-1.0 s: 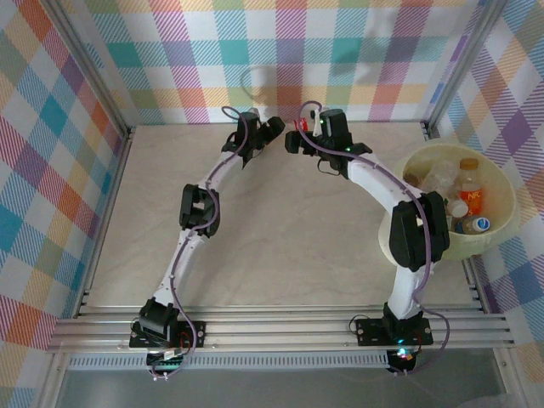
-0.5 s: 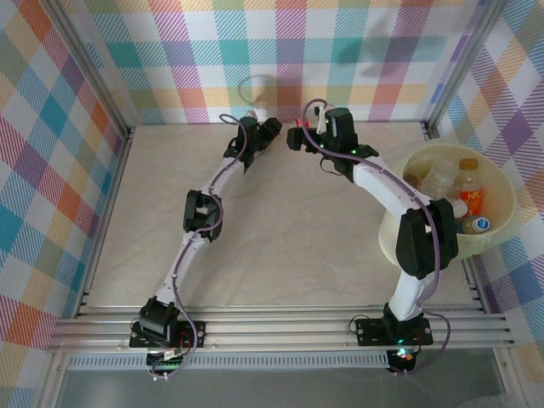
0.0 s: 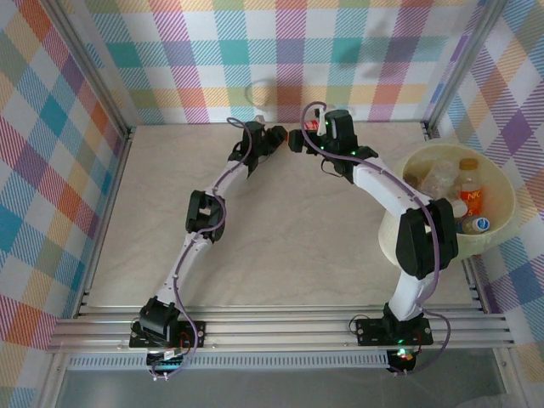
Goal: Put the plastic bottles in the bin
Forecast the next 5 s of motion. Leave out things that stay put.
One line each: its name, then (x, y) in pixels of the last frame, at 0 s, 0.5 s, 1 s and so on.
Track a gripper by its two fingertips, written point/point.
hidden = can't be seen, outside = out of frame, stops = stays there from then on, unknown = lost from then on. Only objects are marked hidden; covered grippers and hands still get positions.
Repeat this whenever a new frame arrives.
clear bottle with red label and cap: (311, 127) (323, 135) (329, 141) (328, 149) (321, 165) (318, 157) (376, 138) (465, 145) (473, 176) (472, 188) (472, 190)
robot's left gripper: (283, 136)/(287, 131) (294, 150)/(298, 146) (288, 165)/(297, 160) (272, 173)/(292, 165) (261, 175)/(281, 167) (264, 180)/(287, 176) (279, 178)/(303, 175) (287, 174)/(312, 172) (284, 179)/(309, 177) stops
robot's right gripper: (294, 136)/(321, 136) (316, 130)/(340, 143) (327, 131)/(345, 149) (325, 148)/(339, 157) (312, 165)/(326, 168) (303, 165)/(318, 164) (357, 140)/(377, 137) (460, 152)/(484, 158) (458, 179)/(489, 191) (464, 177)/(493, 191) (468, 179)/(498, 196)

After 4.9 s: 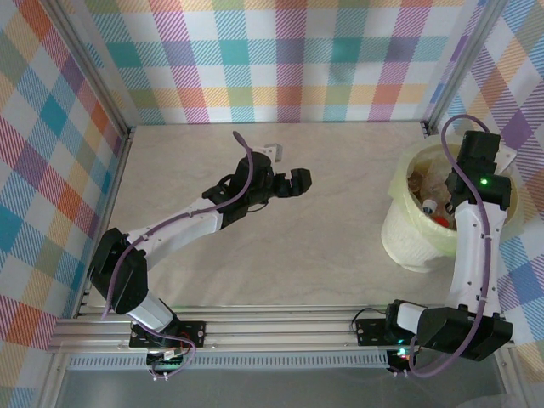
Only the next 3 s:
clear bottle with red label and cap: (473, 190) (471, 190) (470, 190) (470, 190) (475, 189) (483, 190) (485, 190)
white bin with yellow liner: (452, 202) (452, 202) (452, 202) (452, 202) (457, 202) (466, 203) (468, 204)
robot's left gripper: (281, 177)/(308, 176) (252, 165)/(282, 163) (147, 192)/(181, 176) (128, 223)/(157, 207) (151, 217)/(180, 207) (166, 206)/(194, 200) (166, 204)/(195, 198)
robot's right gripper: (469, 179)/(495, 193) (441, 145)/(481, 163) (332, 159)/(359, 157) (322, 188)/(348, 186) (347, 188)/(375, 187) (353, 198)/(380, 196) (354, 198)/(381, 197)

